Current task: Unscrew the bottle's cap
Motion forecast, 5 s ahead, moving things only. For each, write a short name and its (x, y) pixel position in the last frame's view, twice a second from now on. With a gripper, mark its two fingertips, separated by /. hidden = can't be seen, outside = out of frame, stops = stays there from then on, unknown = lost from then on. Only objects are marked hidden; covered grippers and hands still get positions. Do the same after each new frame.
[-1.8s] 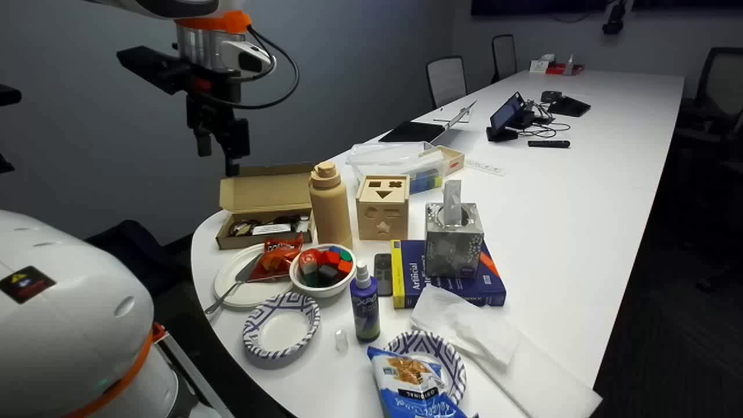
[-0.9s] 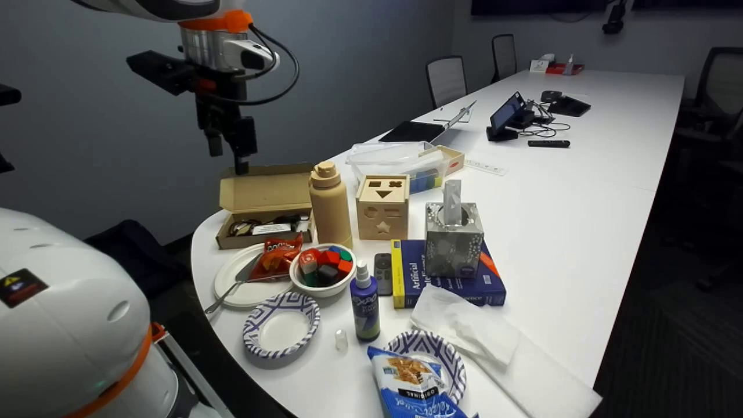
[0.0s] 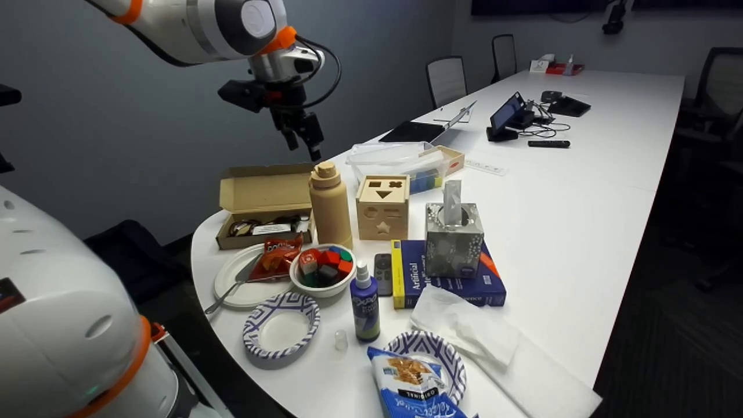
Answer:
gripper: (318, 159)/(296, 149) (335, 165)/(314, 156) (342, 171)/(327, 164) (337, 165)/(335, 163) (339, 163)/(332, 159) (341, 163)/(324, 155) (339, 167)/(323, 158) (332, 173)/(324, 167) stops

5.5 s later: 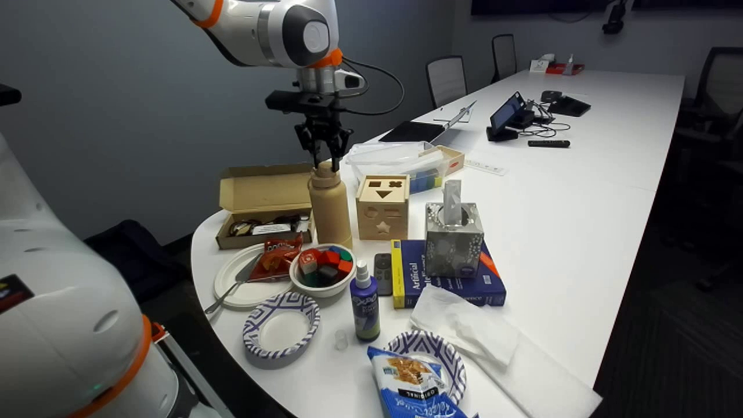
gripper: (336, 171)/(320, 168) (337, 170)/(320, 168) (338, 169)/(320, 168) (337, 169)/(319, 169) (337, 169)/(319, 169) (337, 168)/(319, 170) (337, 168)/(319, 169) (337, 167)/(320, 169) (341, 169)/(314, 171) (345, 162)/(310, 164) (350, 156)/(313, 156)

